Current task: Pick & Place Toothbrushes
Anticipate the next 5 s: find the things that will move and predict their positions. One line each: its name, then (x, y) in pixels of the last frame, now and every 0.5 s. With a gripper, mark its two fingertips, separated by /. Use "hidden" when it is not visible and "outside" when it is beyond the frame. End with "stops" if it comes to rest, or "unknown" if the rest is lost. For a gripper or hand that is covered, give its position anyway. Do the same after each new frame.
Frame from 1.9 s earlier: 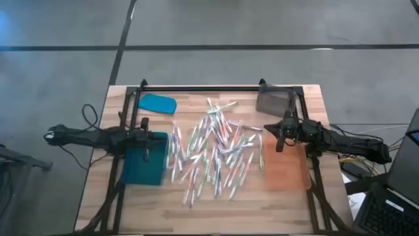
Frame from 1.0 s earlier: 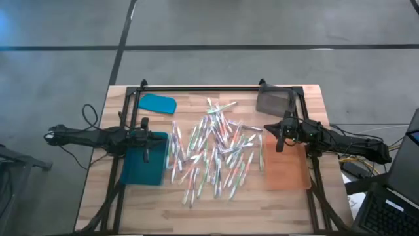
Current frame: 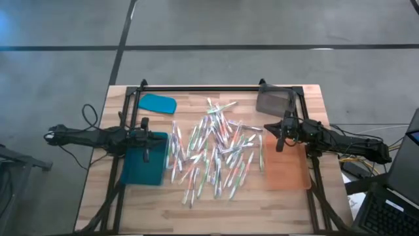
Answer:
robot's left gripper: (168, 141)/(168, 142) (168, 141)/(168, 142) (168, 141)/(168, 142) (168, 141)/(168, 142) (168, 141)/(168, 142) (168, 141)/(168, 142) (168, 142)/(168, 143) (167, 131)/(167, 132) (164, 121)/(164, 122) (168, 118)/(168, 119) (172, 115)/(172, 116)
robot's right gripper: (264, 126)/(264, 126) (265, 121)/(265, 121) (269, 109)/(269, 109) (266, 109)/(267, 109) (257, 112)/(261, 105) (246, 113)/(251, 103) (235, 117)/(239, 105) (237, 106)/(241, 96) (241, 101)/(244, 91) (243, 106)/(246, 95) (239, 106)/(241, 95)

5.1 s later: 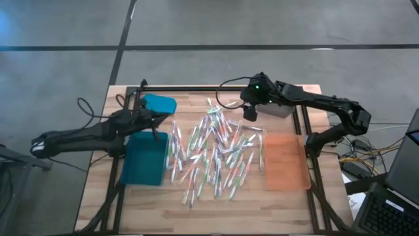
robot's left gripper: (173, 115)/(173, 116) (174, 114)/(174, 115) (174, 114)/(174, 115) (167, 119)/(167, 120) (163, 118)/(164, 119) (168, 122)/(168, 123) (178, 115)/(180, 121) (182, 113)/(184, 120) stops
robot's right gripper: (238, 106)/(240, 96) (233, 106)/(234, 95) (228, 105)/(227, 96) (229, 106)/(227, 97) (229, 106)/(228, 98) (228, 107)/(227, 100) (227, 107)/(227, 99) (223, 104)/(224, 97) (209, 76)/(212, 69) (199, 35)/(202, 30) (206, 45)/(207, 42)

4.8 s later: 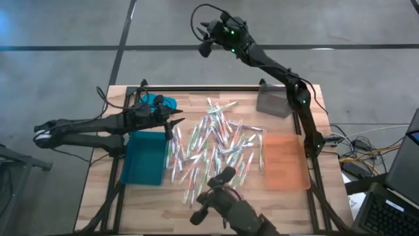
green wrapped toothbrush: (222, 108) (222, 108) (222, 108) (222, 108) (222, 108) (222, 108) (222, 108) (222, 108) (222, 108) (221, 106) (225, 90)
robot's right gripper: (199, 30)/(202, 26) (217, 71)/(217, 70) (226, 88)/(227, 88) (244, 93)/(244, 93) (242, 101)/(242, 101) (230, 103)/(230, 97) (228, 108)/(227, 101) (226, 110)/(225, 104) (226, 108)/(226, 105) (226, 107)/(226, 106) (229, 96)/(229, 95)

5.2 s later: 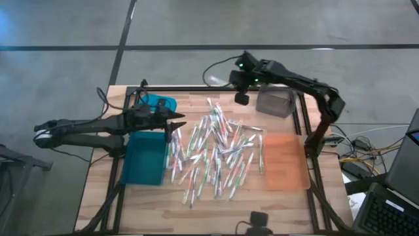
green wrapped toothbrush: (226, 84) (247, 68) (259, 77) (270, 88) (273, 94) (273, 97) (274, 99) (274, 101) stops
robot's left gripper: (185, 116)/(187, 123) (189, 127)/(189, 135) (186, 120)/(188, 128) stops
robot's right gripper: (234, 88)/(235, 87) (254, 78)/(254, 77) (266, 88)/(267, 87) (278, 97)/(279, 96) (279, 102)/(279, 101) (278, 103)/(279, 103) (279, 104)/(280, 104) (279, 106)/(279, 105) (278, 107)/(280, 105) (277, 105)/(280, 102) (275, 86)/(277, 84)

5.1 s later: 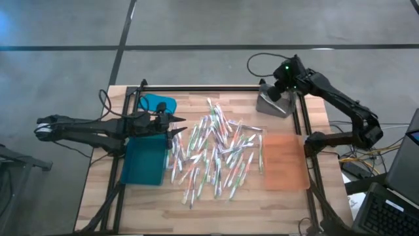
robot's left gripper: (186, 120)/(188, 127) (185, 118)/(187, 125) (190, 120)/(193, 127) (203, 124)/(206, 129) (206, 128)/(210, 133) (206, 132)/(210, 136) (205, 135)/(209, 139) (205, 136)/(209, 140) (207, 137)/(209, 139) (210, 137)/(211, 138) (217, 133)/(218, 134)
robot's right gripper: (275, 83)/(276, 81) (263, 83)/(263, 82) (252, 92)/(252, 92) stops

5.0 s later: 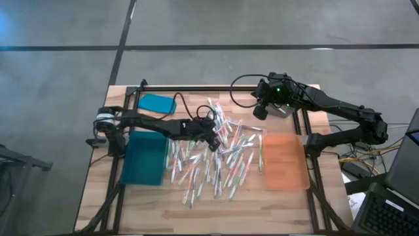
orange wrapped toothbrush: (209, 135) (201, 127) (178, 126) (161, 136) (149, 144) (144, 151) (144, 153) (148, 154) (150, 157) stops
robot's left gripper: (217, 133)/(218, 134) (208, 122)/(209, 124) (180, 125)/(181, 126) (164, 137)/(165, 138) (155, 144)/(156, 145) (148, 151)/(149, 152) (148, 155)/(148, 156) (151, 157)/(151, 157) (153, 159)/(153, 159) (151, 158)/(155, 161) (152, 158)/(157, 161)

